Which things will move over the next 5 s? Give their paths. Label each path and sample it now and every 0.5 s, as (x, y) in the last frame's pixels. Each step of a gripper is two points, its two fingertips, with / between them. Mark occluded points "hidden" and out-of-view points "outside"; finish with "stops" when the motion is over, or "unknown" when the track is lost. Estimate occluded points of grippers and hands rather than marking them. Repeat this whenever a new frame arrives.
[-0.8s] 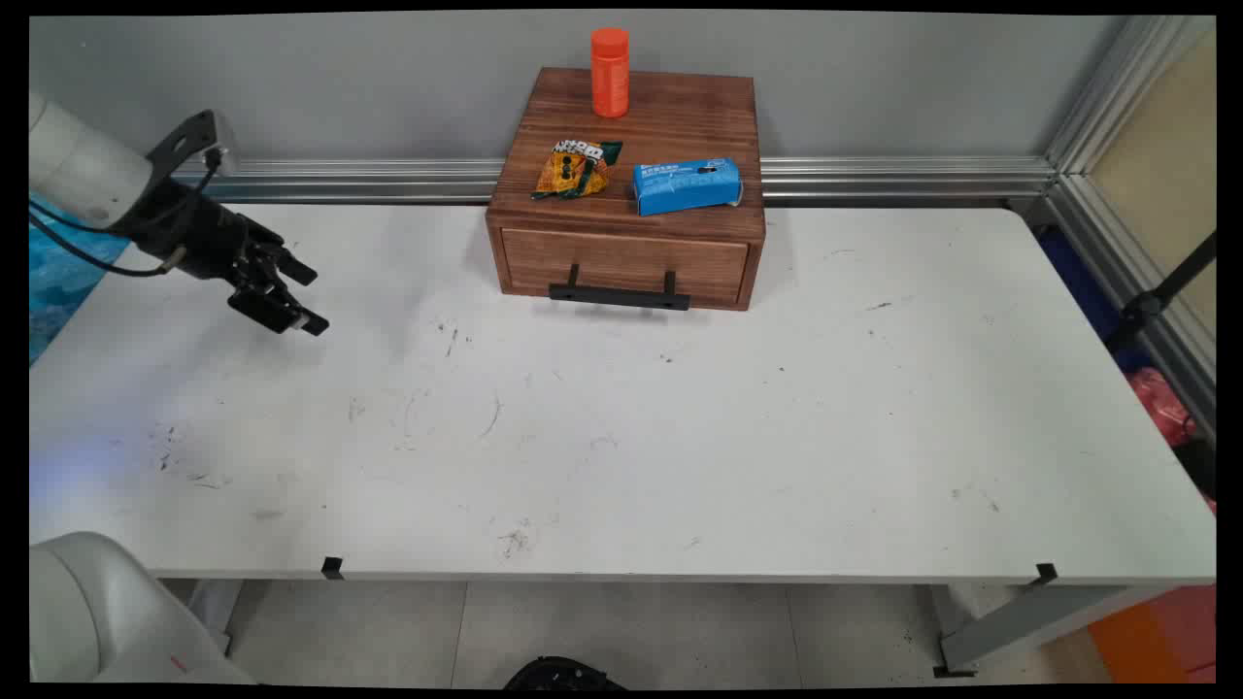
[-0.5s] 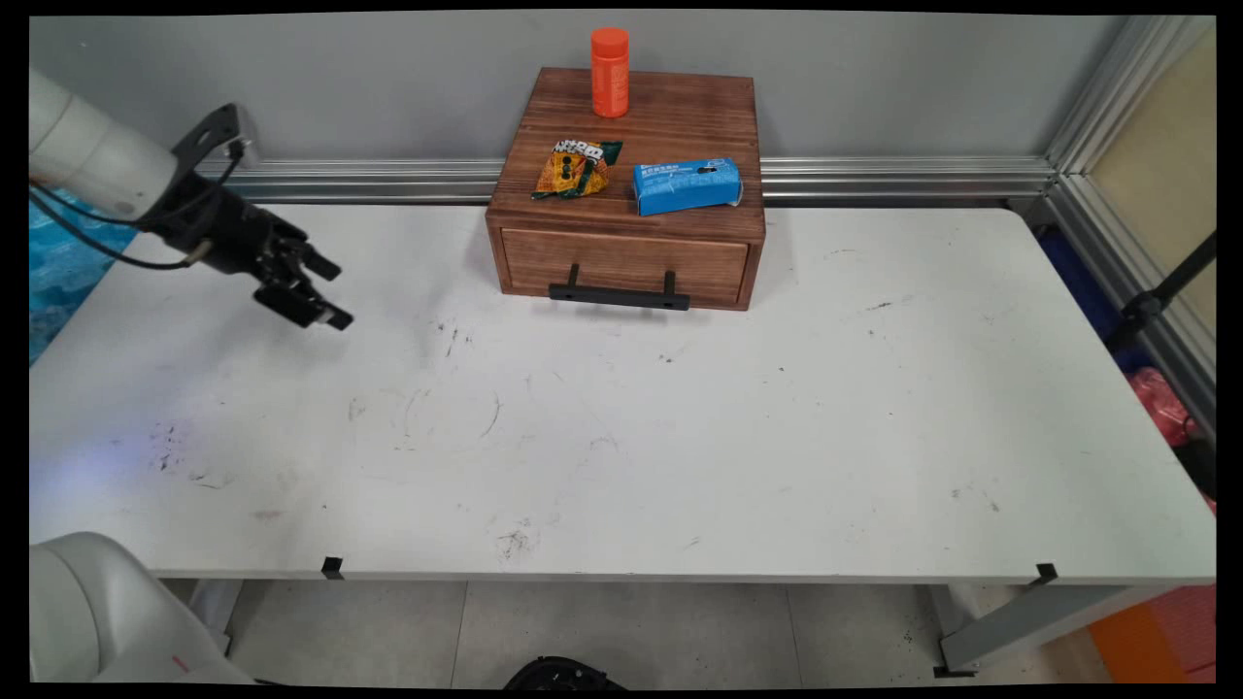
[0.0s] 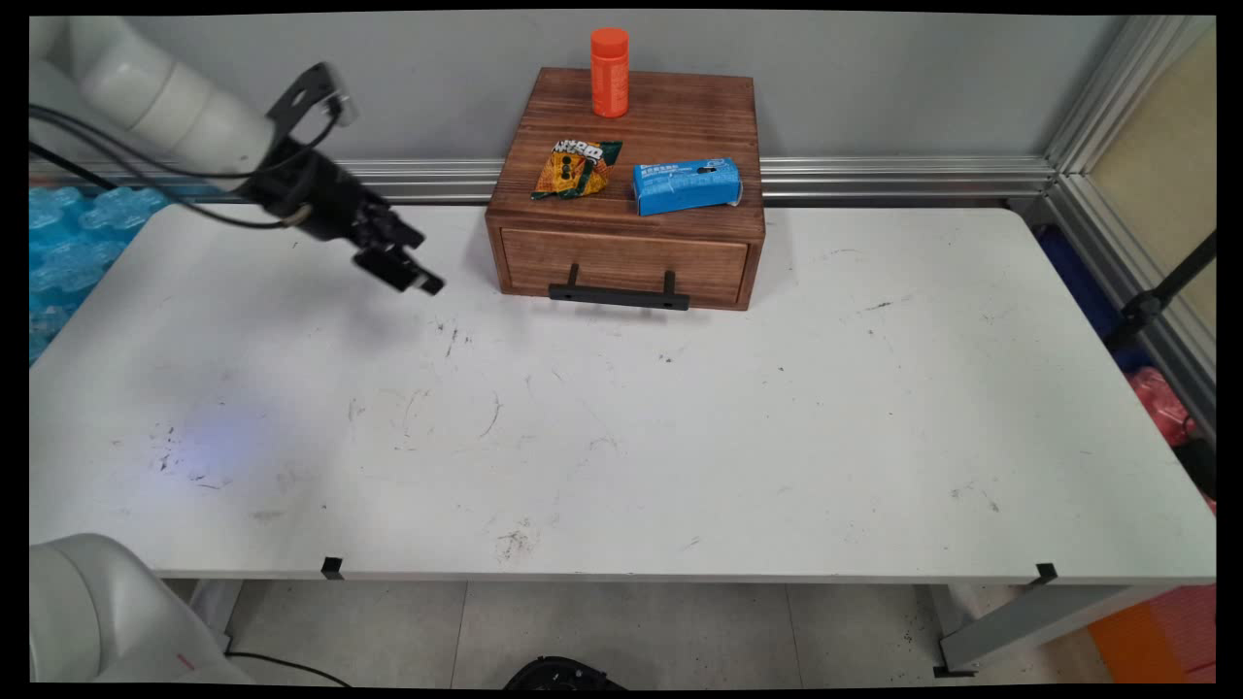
black robot gripper: (422, 241)/(439, 287) (487, 232)/(509, 279) (545, 233)/(563, 282) (582, 246)/(594, 301) (604, 255)/(617, 316) (614, 260)/(626, 322) (620, 266)/(629, 328) (623, 270)/(633, 332) (622, 277)/(632, 338) (621, 286)/(629, 347) (618, 297)/(625, 358)

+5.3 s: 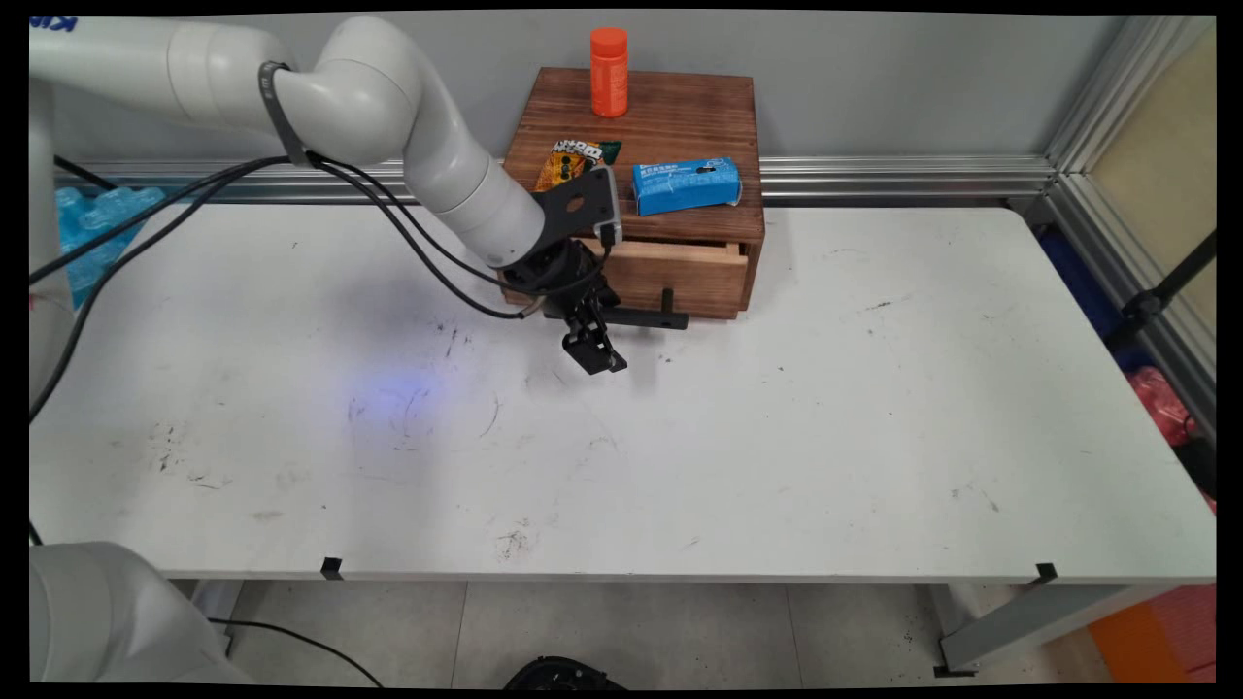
wooden drawer with black handle: (629, 208) (629, 221) (628, 235) (628, 249) (626, 261) (625, 275) (624, 291) (622, 307) (621, 319) (621, 329) (621, 338)
black robot gripper: (616, 303)/(623, 365) (604, 321)/(609, 384) (594, 339)/(595, 405) (583, 357)/(581, 427) (578, 371)/(576, 444) (573, 391)/(569, 466) (566, 413)/(561, 491) (559, 435)/(552, 517) (557, 453)/(548, 537) (556, 469)/(546, 554) (555, 478)/(544, 565)

